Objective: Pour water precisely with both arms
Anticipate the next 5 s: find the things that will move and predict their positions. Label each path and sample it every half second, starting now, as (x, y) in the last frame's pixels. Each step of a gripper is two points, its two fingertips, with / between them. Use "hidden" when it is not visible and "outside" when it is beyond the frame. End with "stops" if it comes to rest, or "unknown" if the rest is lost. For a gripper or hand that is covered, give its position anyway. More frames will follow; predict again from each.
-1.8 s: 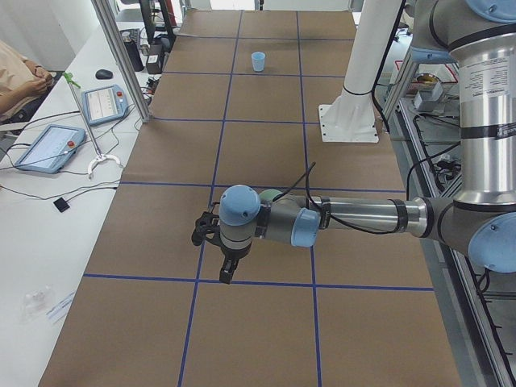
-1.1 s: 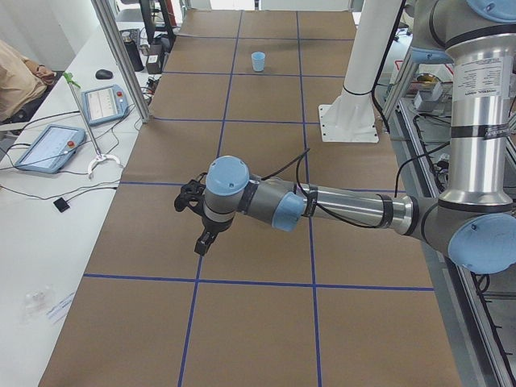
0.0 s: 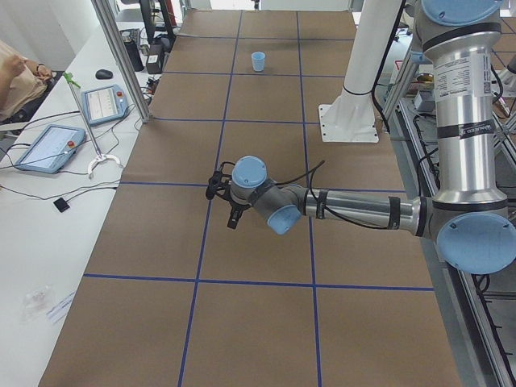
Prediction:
light green bowl: hidden hidden (270, 206) (265, 186) (257, 159) (250, 132) (251, 125) (252, 121) stops
robot's left gripper: (232, 223)/(241, 200) (255, 219)/(261, 199) (264, 223)/(269, 206) (268, 212)/(269, 210) (267, 182)/(267, 182) (249, 141)/(249, 141) (246, 122)/(246, 122) (249, 123)/(249, 122) (246, 124)/(249, 116) (237, 124)/(244, 109) (220, 156)/(231, 140)

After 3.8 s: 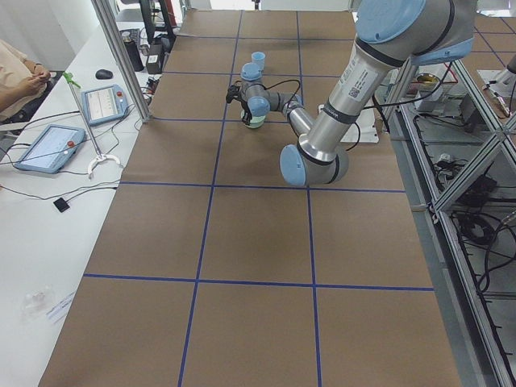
robot's left gripper: (248, 125)/(250, 121) (240, 122)/(246, 108) (229, 142)/(237, 126) (203, 188)/(217, 171) (197, 245)/(215, 224) (203, 272)/(219, 248) stops
robot's right gripper: (257, 13)/(254, 6) (255, 12)/(253, 5) (252, 9)/(252, 4) (252, 14)/(253, 9) (249, 29)/(252, 23) (250, 48)/(254, 41) (255, 59)/(260, 51) (258, 61)/(264, 53) (259, 64)/(265, 55) (259, 67)/(265, 58) (258, 68)/(264, 59)

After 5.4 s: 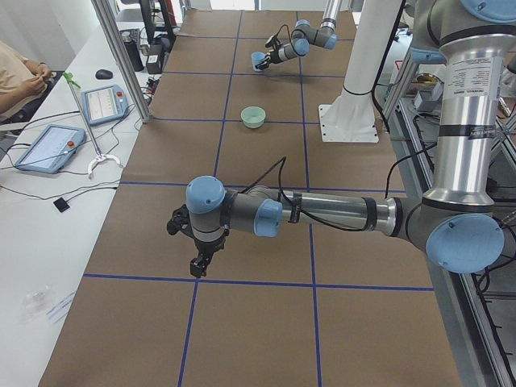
light blue cup: (258, 61) (257, 59) (255, 58) (252, 60) (249, 64) (245, 68) (254, 78) (260, 87) (260, 91) stops
robot's left gripper: (203, 273)/(220, 249) (203, 273)/(220, 249) (204, 275)/(221, 251) (218, 289)/(227, 261) (220, 293)/(224, 262) (218, 291)/(222, 260) (217, 290)/(222, 260) (220, 293)/(224, 262) (224, 295)/(227, 265) stops
robot's right gripper: (257, 70)/(263, 61) (255, 69)/(262, 60) (252, 66)/(258, 59) (246, 63)/(252, 56) (240, 66)/(244, 59) (244, 78)/(244, 69) (257, 89)/(251, 81) (267, 99)/(258, 93) stops

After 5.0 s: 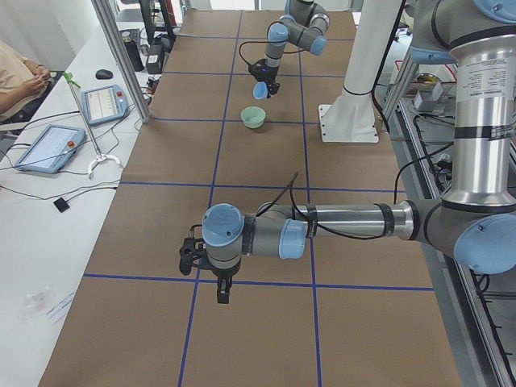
light blue cup: (260, 91) (259, 94) (258, 95) (259, 93) (259, 91) (258, 89) (254, 87) (249, 79) (245, 71) (243, 65) (243, 56)
robot's right gripper: (269, 100)/(260, 92) (266, 105)/(258, 97) (267, 105)/(259, 96) (269, 100)/(260, 91) (268, 96)/(260, 86) (268, 93)/(259, 83) (265, 93)/(256, 83) (256, 90)/(247, 81) (252, 82)/(246, 73) (245, 76)/(242, 68) (242, 64)/(241, 58)

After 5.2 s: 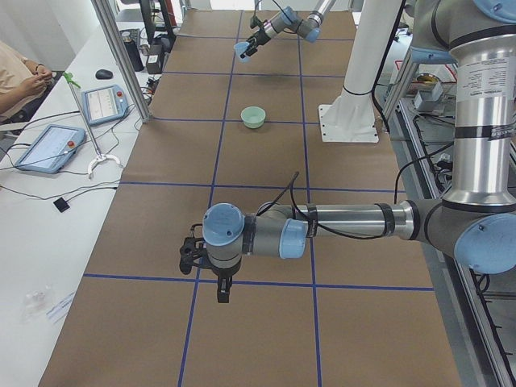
robot's left gripper: (225, 295)/(228, 264) (224, 295)/(228, 264) (224, 294)/(228, 264) (223, 294)/(227, 263) (222, 293)/(226, 263) (222, 288)/(226, 258) (209, 264)/(216, 235) (194, 220)/(207, 196) (193, 182)/(204, 160) (206, 158)/(215, 139) (228, 137)/(233, 120)
robot's right gripper: (242, 60)/(242, 53) (243, 59)/(243, 53) (245, 58)/(245, 51) (246, 58)/(246, 48) (244, 54)/(244, 45) (237, 46)/(236, 38) (230, 38)/(230, 30) (232, 23)/(230, 15) (238, 9)/(236, 3) (243, 6)/outside (249, 10)/(247, 2)

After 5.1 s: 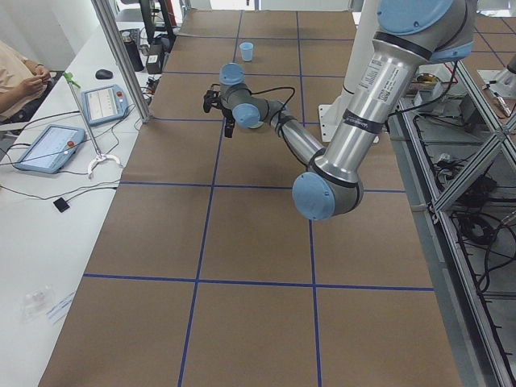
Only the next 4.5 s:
light green bowl: (253, 118) (253, 118) (253, 118) (253, 118) (253, 114) (252, 114) (249, 140) (247, 163) (244, 185) (242, 207)
robot's left gripper: (233, 135)/(236, 118) (247, 130)/(249, 115) (252, 130)/(253, 118) (253, 126)/(254, 121) (252, 121)/(252, 121) (251, 123)/(251, 122) (242, 155)/(242, 154) (239, 191)/(240, 190) (237, 215)/(237, 215) (234, 224)/(236, 221)

